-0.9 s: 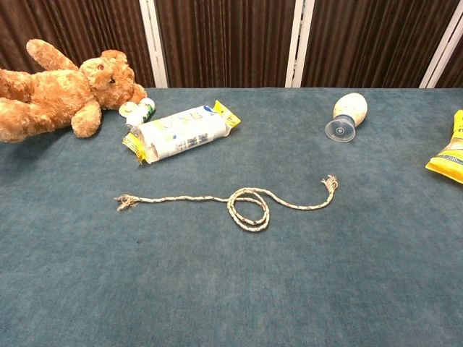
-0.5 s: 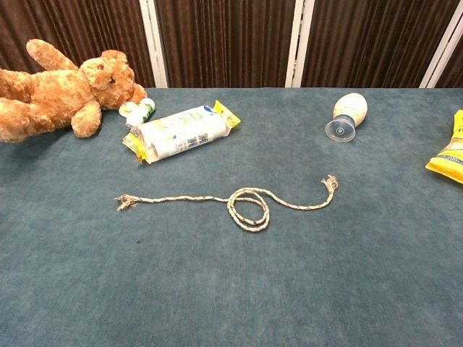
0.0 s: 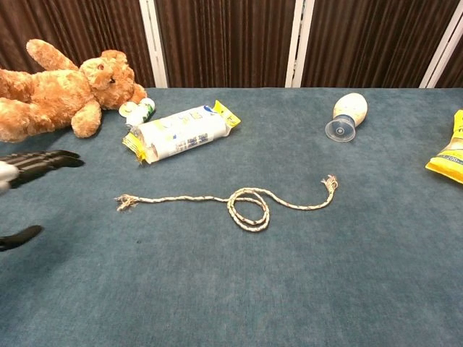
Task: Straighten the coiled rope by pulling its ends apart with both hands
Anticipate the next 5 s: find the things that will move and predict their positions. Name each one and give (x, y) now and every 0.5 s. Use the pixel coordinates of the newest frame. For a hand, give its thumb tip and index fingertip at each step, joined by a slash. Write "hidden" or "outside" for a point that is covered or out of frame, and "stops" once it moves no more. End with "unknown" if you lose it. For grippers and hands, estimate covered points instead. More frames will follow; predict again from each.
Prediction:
beige braided rope: (239, 201) (239, 201) (239, 201) (238, 201) (236, 202) (230, 202) (226, 203) (225, 203) stops
left robot hand: (41, 228)/(83, 163) (115, 213)/(136, 187) (124, 207)/(136, 193) (128, 205)/(133, 199) (120, 202)/(123, 196) (106, 194)/(109, 189) (94, 188)/(97, 183) (91, 189)/(94, 183) (89, 188)/(92, 182) (87, 187)/(90, 181) (81, 182)/(84, 176)
right robot hand: outside outside outside outside outside (438, 219)/(387, 158) (351, 191)/(324, 163) (341, 188)/(323, 169) (336, 189)/(328, 181) (341, 190)/(338, 184) (343, 183)/(343, 177)

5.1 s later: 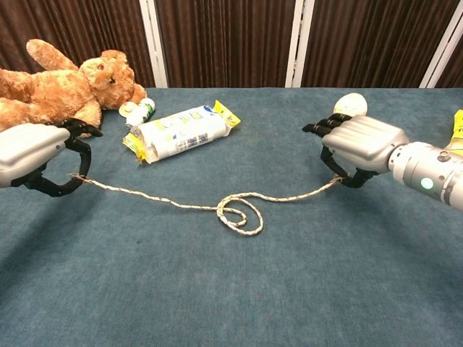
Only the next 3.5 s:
beige braided rope: (221, 202) (219, 199) (237, 172) (240, 180) (245, 185) (249, 190) stops
left robot hand: (80, 181)/(83, 175) (32, 161)/(35, 155) (5, 174)/(8, 169) (4, 185)/(9, 179) (11, 189)/(21, 175) (12, 192)/(39, 143) (9, 189)/(37, 137) outside
right robot hand: (344, 181)/(344, 176) (409, 145)/(413, 139) outside outside outside outside outside outside

